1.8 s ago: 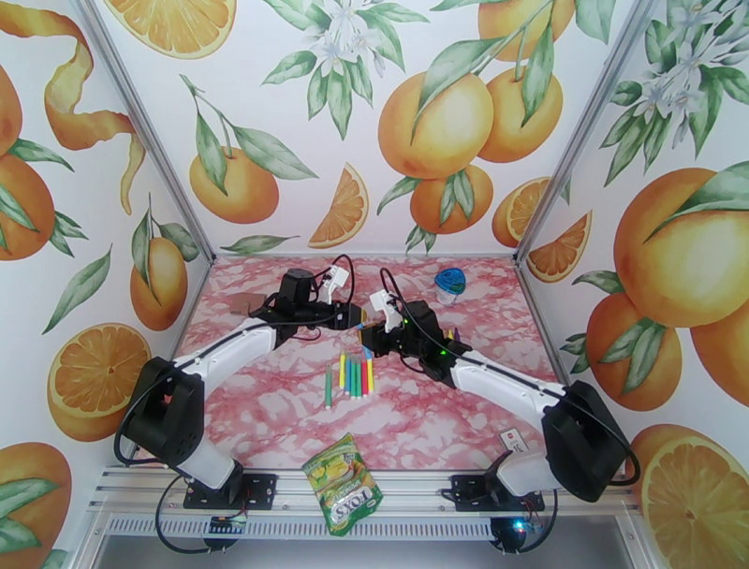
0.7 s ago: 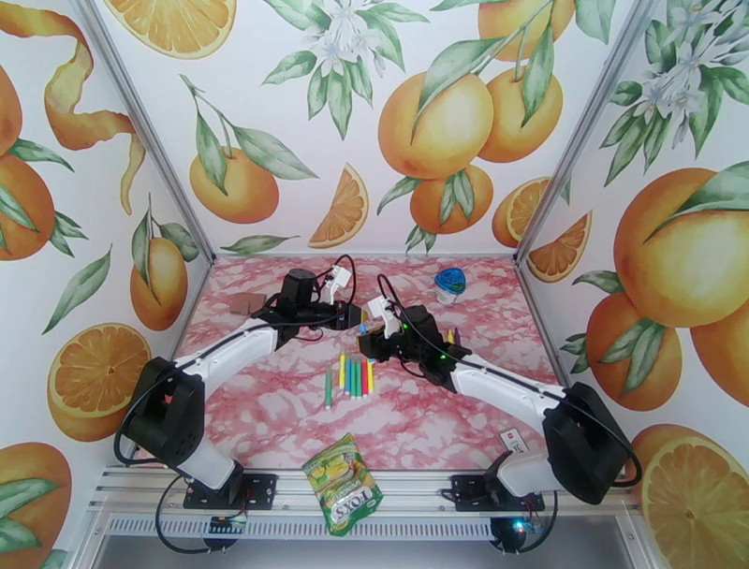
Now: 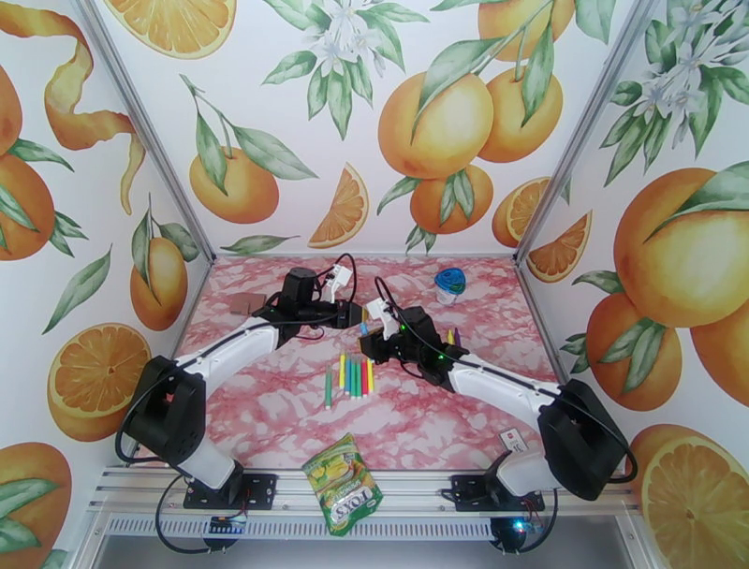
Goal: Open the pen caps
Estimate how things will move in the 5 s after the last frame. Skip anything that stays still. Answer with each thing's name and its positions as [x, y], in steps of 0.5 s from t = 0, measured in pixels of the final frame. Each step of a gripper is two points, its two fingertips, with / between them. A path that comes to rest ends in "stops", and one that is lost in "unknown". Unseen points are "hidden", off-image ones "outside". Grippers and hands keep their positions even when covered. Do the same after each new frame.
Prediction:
blue pen: [369, 341] [371, 340] [371, 339] [372, 342] [377, 349] [393, 340] [410, 333] hidden hidden [445, 344] [447, 346]
clear cap of blue pen: [360, 320] [362, 318] [359, 315] [350, 305] [330, 282] hidden hidden hidden hidden hidden hidden
left gripper: [367, 314]/[366, 318] [369, 313]/[367, 317] [365, 309]/[364, 313] [355, 298]/[354, 303] [329, 283]/[329, 288] [320, 303]/[318, 308] [313, 324]/[310, 328] [308, 340]/[304, 342] [302, 348]/[298, 349] [298, 354]/[294, 354] [298, 355]/[294, 355]
right gripper: [365, 345]/[371, 343] [369, 347]/[374, 344] [369, 347]/[375, 344] [370, 350]/[376, 347] [375, 357]/[381, 354] [391, 348]/[397, 346] [413, 340]/[419, 339] [428, 338]/[434, 337] [435, 342]/[441, 341] [440, 345]/[446, 344] [442, 346]/[448, 345]

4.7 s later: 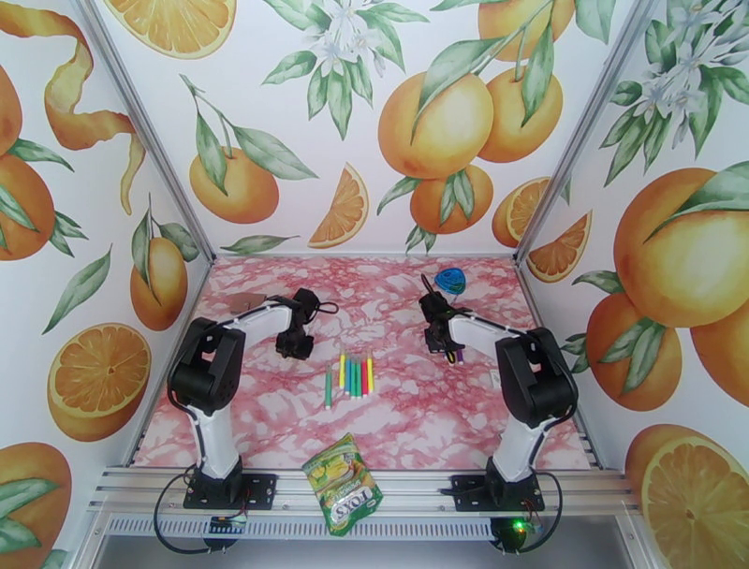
left gripper: [298, 355]/[294, 355] [298, 355]/[294, 355] [300, 355]/[289, 354] [297, 353]/[287, 352] [303, 346]/[293, 347] [317, 329]/[311, 336] [318, 324]/[315, 333] stops
right gripper: [441, 345]/[447, 344] [442, 347]/[448, 345] [440, 347]/[451, 345] [439, 344]/[450, 343] [428, 341]/[438, 340] [394, 345]/[403, 344] [375, 356]/[384, 355] [365, 368]/[374, 366] [366, 370]/[376, 368] stops

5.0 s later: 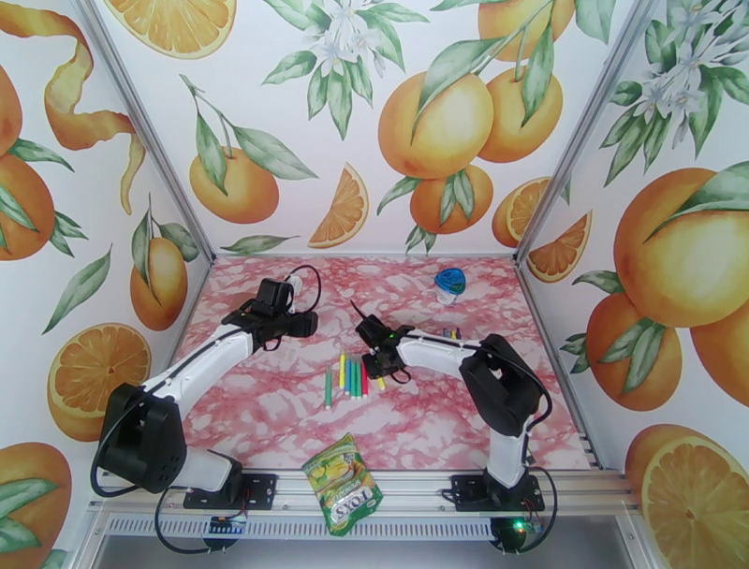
yellow pen: [377, 372] [379, 369] [377, 356] [364, 341] [360, 340] [360, 340] [361, 339] [364, 335] [366, 334] [366, 338] [366, 343]
clear cap of yellow pen: hidden hidden [370, 337] [356, 318] [355, 320] [355, 320] [355, 319] [357, 314] [358, 312] [350, 303] [339, 292]
left gripper: [317, 320]/[315, 330] [322, 318]/[320, 329] [331, 314]/[329, 324] [349, 310]/[348, 320] [358, 309]/[357, 318] [359, 311]/[358, 318] [360, 312]/[358, 317] [362, 308]/[360, 313] [363, 306]/[361, 311] [354, 297]/[353, 302] [343, 286]/[343, 291]
right gripper: [372, 371]/[378, 369] [374, 369]/[380, 366] [372, 356]/[378, 354] [360, 344]/[366, 342] [357, 344]/[363, 342] [357, 344]/[363, 342] [358, 344]/[363, 342] [360, 343]/[366, 341] [362, 343]/[368, 341] [363, 347]/[369, 344] [363, 351]/[369, 348]

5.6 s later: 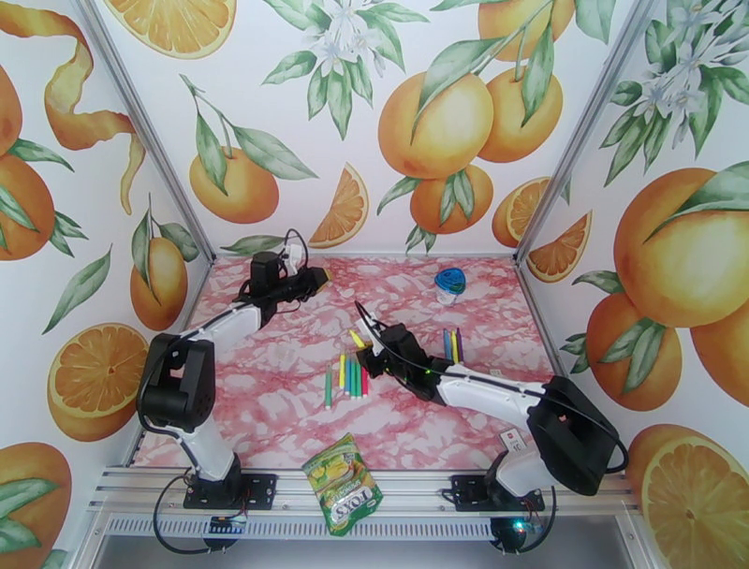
yellow pen: [365, 349] [386, 340] [403, 334] hidden hidden hidden [437, 347] stops
clear cap of yellow pen: [326, 279] hidden hidden hidden hidden hidden hidden hidden [295, 359] stops
left gripper: [330, 273]/[330, 278] [323, 299]/[322, 304] [316, 323]/[314, 327] [311, 334]/[308, 337] [307, 344]/[303, 347] [303, 351]/[299, 352] [300, 356]/[294, 356] [300, 355]/[292, 355] [301, 355]/[290, 354] [303, 344]/[295, 347] [305, 334]/[300, 340]
right gripper: [364, 357]/[370, 354] [383, 349]/[389, 346] [402, 342]/[407, 341] [414, 343]/[420, 343] [427, 344]/[433, 344] [431, 347]/[437, 347] [434, 349]/[440, 349] [433, 349]/[441, 349] [432, 349]/[442, 349] [409, 355]/[419, 355] [386, 361]/[396, 361]

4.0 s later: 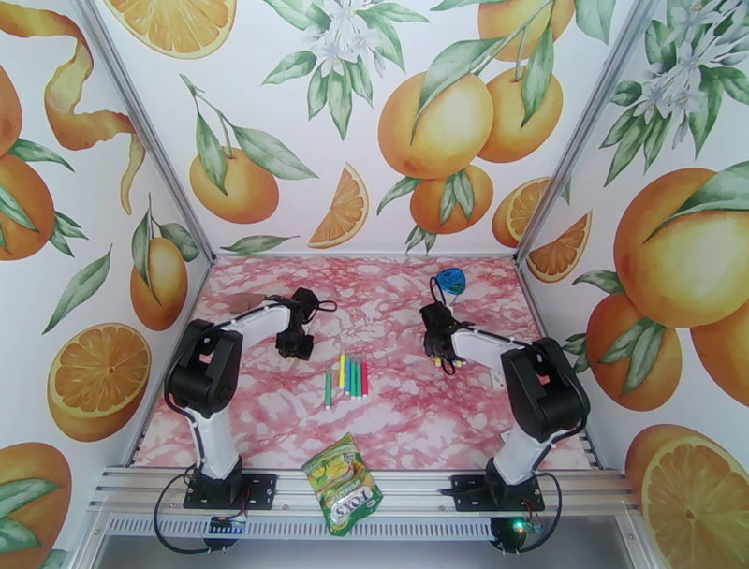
pink pen: [364, 377] [364, 377] [364, 377] [364, 377] [365, 377] [365, 377] [372, 374] [375, 373] [375, 369] [371, 356] [361, 346]
clear cap of pink pen: [364, 358] [364, 358] [364, 358] [364, 358] hidden hidden hidden hidden hidden [363, 338] [354, 326]
left gripper: [301, 355]/[290, 354] [303, 344]/[295, 347] [305, 334]/[300, 340] [307, 323]/[304, 333] [306, 323]/[304, 332] [305, 322]/[303, 331] [306, 322]/[304, 331] [308, 321]/[306, 331] [315, 319]/[312, 328] [332, 315]/[331, 324] [350, 314]/[349, 323]
right gripper: [432, 349]/[442, 349] [409, 355]/[419, 355] [386, 361]/[396, 361] [363, 368]/[372, 366] [362, 372]/[371, 371] [360, 376]/[370, 375] [367, 373]/[375, 371] [370, 372]/[377, 370] [371, 369]/[376, 367] [367, 360]/[372, 357] [358, 351]/[363, 349]

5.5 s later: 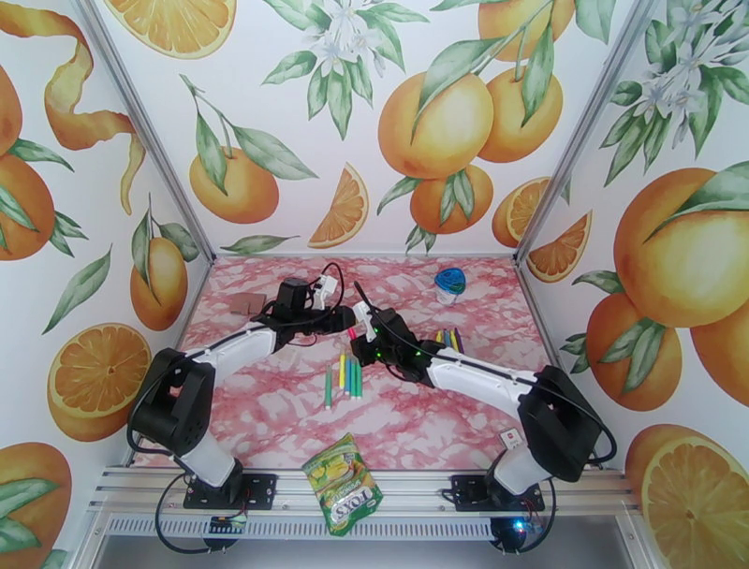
pink pen: [357, 344] [357, 344] [358, 343] [360, 341] [360, 342] [360, 343] [360, 342] [363, 349] [365, 353] [380, 347] [403, 336]
clear cap of pink pen: [350, 324] [350, 323] [351, 322] [352, 320] [352, 321] [352, 322] [352, 320] [338, 300] [330, 289] hidden hidden
left gripper: [357, 314]/[356, 323] [357, 315]/[356, 322] [358, 316]/[357, 321] [358, 315]/[357, 319] [358, 314]/[357, 318] [359, 315]/[358, 319] [358, 312]/[357, 317] [344, 293]/[344, 298] [336, 283]/[336, 288] [329, 298]/[329, 303] [321, 324]/[318, 329]
right gripper: [355, 349]/[360, 347] [355, 348]/[361, 346] [356, 348]/[362, 345] [357, 349]/[362, 346] [357, 350]/[363, 347] [358, 351]/[364, 349] [359, 350]/[365, 348] [362, 357]/[367, 354] [364, 361]/[370, 358] [378, 355]/[384, 353] [399, 344]/[405, 343]

